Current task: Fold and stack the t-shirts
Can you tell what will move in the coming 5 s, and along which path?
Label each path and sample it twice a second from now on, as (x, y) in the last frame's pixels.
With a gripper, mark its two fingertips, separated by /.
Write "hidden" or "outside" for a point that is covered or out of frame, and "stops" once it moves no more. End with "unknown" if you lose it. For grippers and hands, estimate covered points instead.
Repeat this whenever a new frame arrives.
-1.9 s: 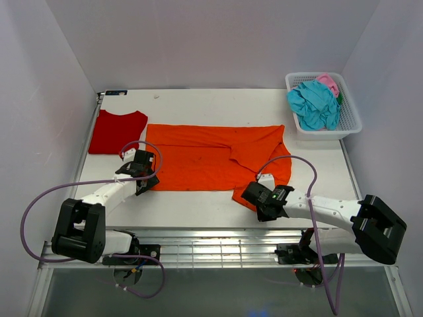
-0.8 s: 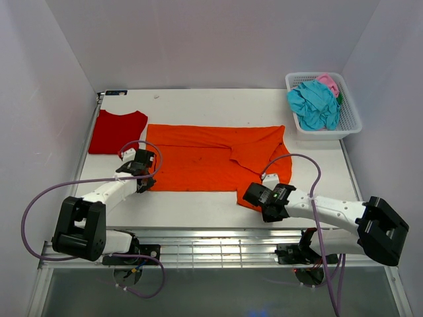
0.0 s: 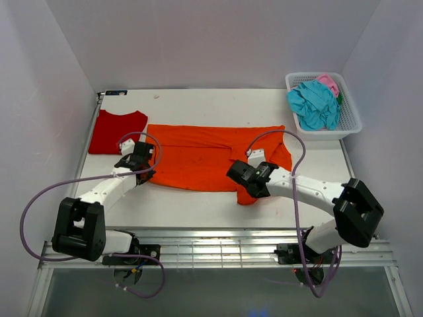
orange t-shirt: (220, 159) (218, 153) (217, 149) (216, 147) (216, 146) stops
robot's left gripper: (145, 176)/(145, 176) (145, 166)/(145, 166) (146, 157)/(146, 157) (145, 149)/(145, 149) (144, 145)/(144, 145) (146, 142)/(146, 142) (145, 140)/(147, 139) (133, 128)/(145, 120) (170, 130)/(170, 130) (169, 141)/(169, 141) (166, 142)/(166, 142)
robot's right gripper: (264, 190)/(265, 190) (277, 170)/(278, 170) (275, 149)/(275, 149) (278, 144)/(278, 144) (276, 140)/(277, 140) (275, 142)/(275, 142) (276, 139)/(276, 139) (275, 141)/(276, 141) (273, 125)/(279, 123) (267, 135)/(268, 135) (254, 147)/(255, 146)

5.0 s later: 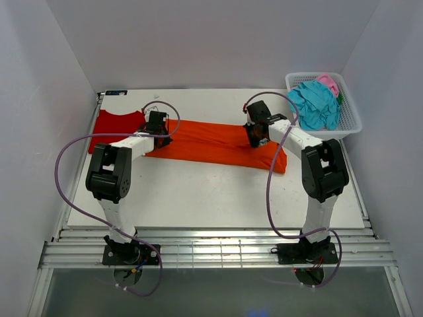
orange t-shirt: (215, 144) (215, 144) (215, 143) (215, 143) (214, 144) (212, 146) (211, 149) (209, 149) (207, 147) stops
robot's left gripper: (166, 142)/(166, 142) (165, 143)/(165, 143) (165, 144)/(165, 144) (162, 146)/(162, 146) (157, 150)/(157, 150) (157, 154)/(157, 154) (165, 171)/(165, 171) (166, 185)/(166, 185) (167, 199)/(167, 199) (162, 176)/(162, 176) (157, 178)/(157, 178)
robot's right gripper: (254, 147)/(255, 146) (249, 149)/(250, 148) (245, 135)/(246, 135) (248, 132)/(249, 132) (258, 141)/(259, 141) (257, 149)/(257, 148) (257, 143)/(258, 143) (254, 134)/(254, 134) (250, 129)/(250, 129) stops

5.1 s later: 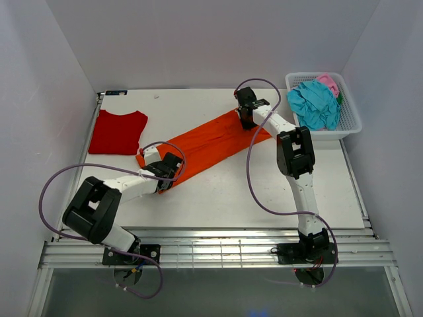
orange t-shirt: (206, 146) (206, 147) (206, 149) (210, 155) (212, 161) (215, 164) stops
robot's left gripper: (157, 180)/(157, 180) (163, 184)/(163, 184) (174, 194)/(174, 194) (192, 205)/(192, 205) (212, 213)/(212, 213) (231, 217)/(231, 217) (233, 213)/(233, 213) (210, 145)/(210, 145) (220, 146)/(220, 146) (222, 145)/(222, 145) (220, 153)/(220, 153)
robot's right gripper: (250, 128)/(250, 128) (250, 128)/(250, 127) (248, 125)/(249, 124) (244, 122)/(246, 121) (232, 121)/(233, 120) (218, 121)/(219, 121) (214, 118)/(218, 117) (231, 76)/(237, 75) (240, 101)/(241, 101) (238, 109)/(239, 109) (235, 111)/(236, 111)

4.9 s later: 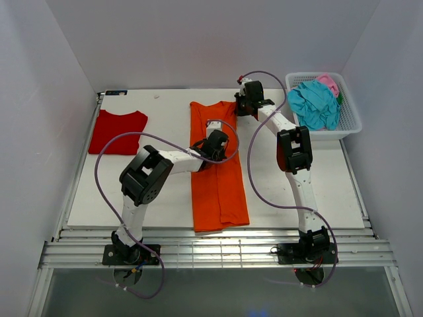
robot's left gripper: (220, 153)/(220, 153) (220, 154)/(220, 154) (219, 155)/(219, 155) (219, 155)/(219, 155) (213, 142)/(213, 142) (186, 151)/(200, 149) (196, 161)/(196, 161) (195, 160)/(195, 160) (195, 154)/(195, 154) (186, 155)/(195, 154) (178, 181)/(194, 177)
robot's right gripper: (235, 112)/(236, 112) (234, 107)/(235, 107) (230, 104)/(231, 104) (228, 108)/(229, 108) (229, 93)/(233, 92) (242, 151)/(246, 150) (250, 178)/(254, 177) (257, 179)/(262, 178) (258, 180)/(263, 180) (253, 188)/(259, 187) (249, 212)/(255, 210)

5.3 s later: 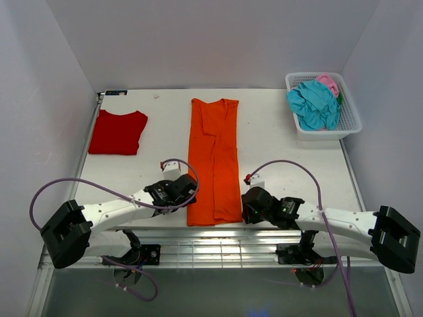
robot's left gripper: (176, 200)/(192, 196) (176, 210)/(195, 205) (181, 222)/(201, 219) (183, 224)/(203, 221) (183, 223)/(202, 220) (189, 221)/(197, 219) (194, 220)/(196, 219) (189, 221)/(199, 220) (179, 226)/(193, 224) (173, 230)/(187, 227) (177, 225)/(190, 223)
robot's right gripper: (242, 215)/(249, 213) (231, 213)/(238, 211) (234, 215)/(242, 212) (236, 217)/(245, 215) (236, 218)/(245, 216) (238, 217)/(240, 217) (238, 217)/(239, 217) stops

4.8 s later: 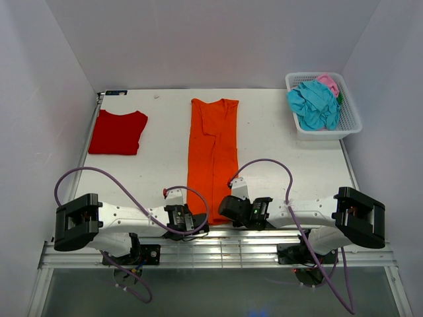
orange t-shirt: (214, 163) (214, 163) (214, 163) (214, 163) (214, 163) (214, 163) (214, 163) (214, 161) (214, 156) (213, 149) (213, 145)
robot's left gripper: (172, 229)/(185, 226) (182, 220)/(195, 218) (183, 219)/(196, 217) (178, 224)/(191, 221) (178, 225)/(190, 222) (186, 223)/(189, 222) (189, 222)/(189, 222) (189, 213)/(189, 213) (190, 202)/(190, 202) (193, 182)/(193, 182) (194, 164)/(194, 164)
robot's right gripper: (235, 216)/(236, 216) (235, 216)/(236, 216) (235, 216)/(235, 216) (235, 216)/(235, 216) (234, 216)/(235, 216) (235, 216)/(235, 216) (236, 217)/(236, 217) (239, 209)/(239, 208) (238, 194)/(238, 194) (230, 176)/(230, 175) (233, 167)/(234, 167)

